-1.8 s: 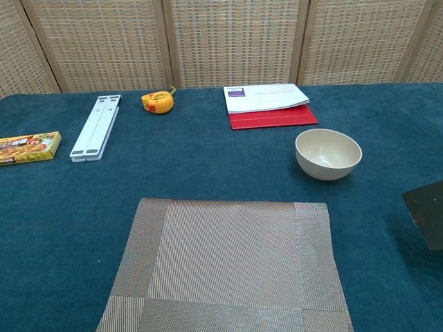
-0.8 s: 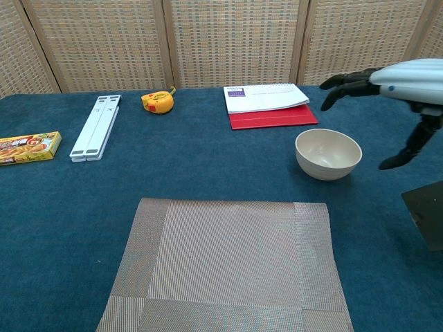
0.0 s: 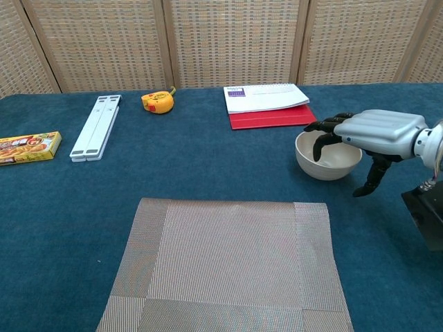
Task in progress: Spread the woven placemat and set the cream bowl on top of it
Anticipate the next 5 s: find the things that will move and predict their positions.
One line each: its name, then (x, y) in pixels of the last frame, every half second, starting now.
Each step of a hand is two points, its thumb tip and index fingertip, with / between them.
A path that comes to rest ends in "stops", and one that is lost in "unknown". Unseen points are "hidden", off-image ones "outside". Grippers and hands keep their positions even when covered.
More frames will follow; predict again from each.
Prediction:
cream bowl: (328, 154) (314, 146) (363, 129) (399, 120) (412, 132) stops
woven placemat: (228, 271) (228, 271) (228, 271) (228, 271) (228, 271) (228, 271) (228, 271) (228, 271) (228, 271) (233, 269) (241, 267)
left robot hand: outside outside outside outside outside outside (30, 221)/(93, 136) (51, 281)/(105, 230) (74, 329)/(119, 308) (101, 328)/(136, 312) (120, 321)/(145, 311)
right robot hand: (354, 195)/(316, 160) (338, 152)/(327, 139) (385, 131)/(376, 118) (419, 118)/(413, 103) (435, 140)/(397, 84) outside outside outside outside outside outside

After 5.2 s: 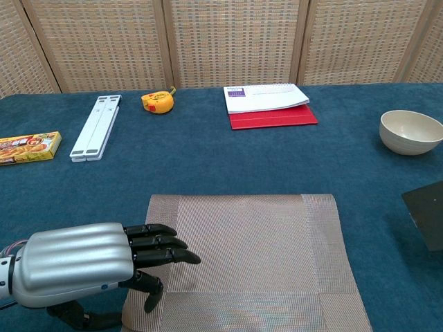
woven placemat: (245, 266) (251, 265) (255, 263) (256, 263) (256, 262) (254, 227) (233, 205) (225, 210) stops
left robot hand: (126, 318)/(147, 311) (136, 317)/(155, 312) (143, 315)/(161, 311) (147, 307)/(151, 307) (158, 262)/(161, 259) (167, 144)/(168, 138) (147, 104)/(147, 92) (110, 89)/(116, 33) (75, 76)/(80, 1) outside outside
right robot hand: outside outside outside outside outside outside outside outside outside (399, 268)/(300, 207) (359, 279)/(269, 231)

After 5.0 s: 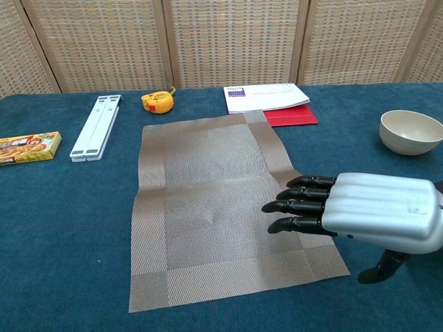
woven placemat: (225, 210) (225, 210) (224, 210) (215, 196) (221, 211) (258, 210) (297, 160) (319, 171) (323, 179) stops
left robot hand: outside outside outside outside outside outside outside outside (37, 149)/(72, 71) (100, 167)/(146, 104) (152, 181)/(195, 134)
right robot hand: (359, 279)/(269, 231) (345, 279)/(262, 241) (341, 278)/(257, 238) (312, 241)/(249, 214) (293, 223)/(279, 219) (334, 192)/(320, 188) (356, 97)/(321, 92) (415, 70)/(348, 27) outside outside outside

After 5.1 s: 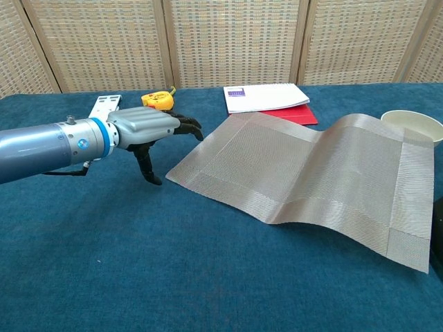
woven placemat: (323, 179) (323, 179) (323, 179) (323, 179) (324, 179) (324, 179) (321, 181) (300, 188) (259, 206) (235, 218) (213, 229)
left robot hand: (161, 183)/(202, 140) (175, 184)/(215, 144) (171, 182)/(208, 142) (170, 183)/(205, 146) (176, 175)/(207, 146) (184, 161)/(204, 147) (185, 158)/(190, 156) (166, 173)/(170, 172) (122, 214)/(126, 214) (91, 250)/(98, 251) (61, 266)/(70, 266)

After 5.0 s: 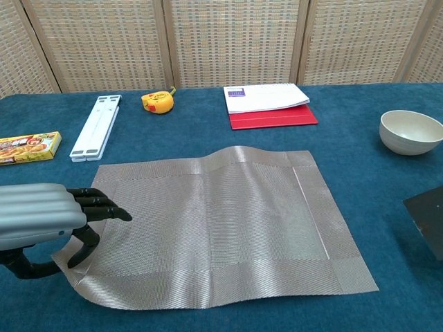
cream bowl: (412, 132) (412, 132) (412, 132) (412, 132) (412, 132) (412, 132) (412, 132) (412, 130) (410, 113) (387, 88) (309, 98)
woven placemat: (213, 229) (197, 235) (188, 238) (182, 241) stops
left robot hand: (61, 266)/(70, 266) (39, 273)/(51, 271) (27, 276)/(39, 274) (1, 252)/(84, 179) (0, 118)/(20, 41) outside outside outside outside outside outside
right robot hand: outside outside outside outside outside (442, 124)/(435, 82) (442, 154)/(417, 123) (431, 156)/(421, 136) (419, 137)/(424, 125) (400, 115)/(407, 103) (334, 124)/(338, 111)

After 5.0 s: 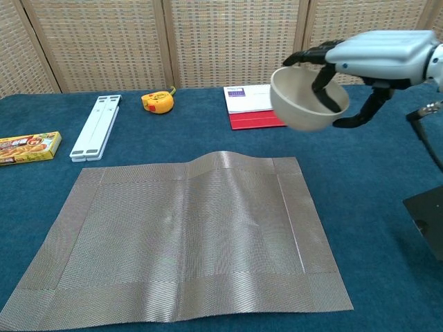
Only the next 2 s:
cream bowl: (309, 98) (224, 177) (193, 214) (195, 219) (195, 219)
right robot hand: (334, 124)/(338, 111) (262, 192)/(262, 183) (240, 220)/(224, 207) (267, 216)/(193, 182) (309, 169)/(220, 121)

